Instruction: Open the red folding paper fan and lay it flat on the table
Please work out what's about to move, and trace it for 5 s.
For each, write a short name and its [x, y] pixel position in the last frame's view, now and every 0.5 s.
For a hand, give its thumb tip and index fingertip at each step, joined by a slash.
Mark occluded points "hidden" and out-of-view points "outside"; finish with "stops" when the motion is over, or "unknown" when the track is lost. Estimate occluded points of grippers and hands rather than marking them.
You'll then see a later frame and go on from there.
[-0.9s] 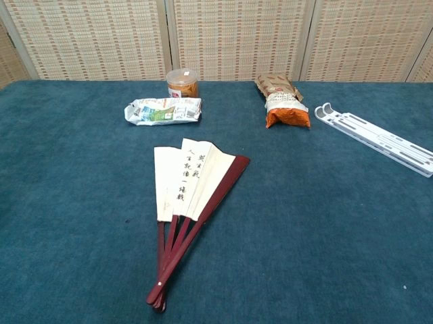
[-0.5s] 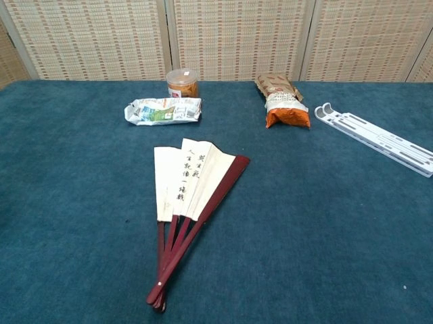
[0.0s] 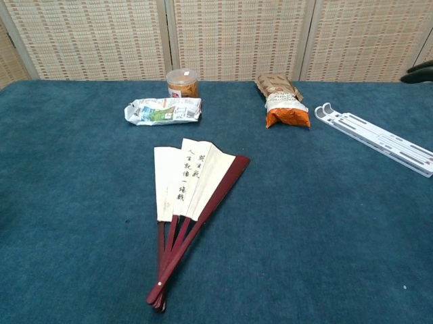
red folding paper fan: [190, 199] [190, 199] [190, 199] [190, 199] [183, 192] [168, 167] [181, 90] [153, 50] [119, 46] [105, 53] [98, 58]
left robot hand: outside outside outside outside outside outside [11, 134]/[30, 73] [48, 115]/[60, 69] [84, 91]/[79, 63] [90, 83]/[74, 63] [81, 79]/[65, 65]
right robot hand: [432, 145]/[401, 80] [303, 195]/[267, 151] [235, 217]/[207, 188] [214, 215]/[198, 194] [201, 196]/[194, 188] [185, 146]/[184, 142] [192, 68]/[191, 51] [162, 28]/[162, 8] [128, 27]/[131, 5] [115, 35]/[119, 13] [105, 37]/[109, 16]

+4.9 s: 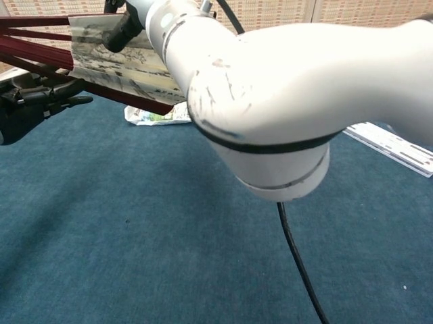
red folding paper fan: [97, 57] [104, 58] [116, 67] [124, 70] [127, 69] [133, 65] [137, 59] [152, 64] [160, 94] [174, 123] [218, 168]
left robot hand: [83, 82]/[66, 67] [74, 66]/[63, 56] [65, 55]/[58, 46] [48, 50]/[44, 40] [32, 40]/[29, 27] [21, 30]/[18, 16] [19, 27]/[21, 16] [34, 75]/[36, 55] [45, 116]/[60, 92] [31, 135]/[48, 91] [22, 152]/[40, 106]
right robot hand: [105, 37]/[109, 16] [107, 37]/[111, 15] [111, 34]/[115, 13] [134, 13]/[137, 3] [173, 4]/[174, 0] [211, 0]/[211, 0] [223, 0]/[222, 0] [218, 15]/[215, 0] [236, 67]/[233, 53] [275, 112]/[259, 102] [313, 184]/[269, 138]

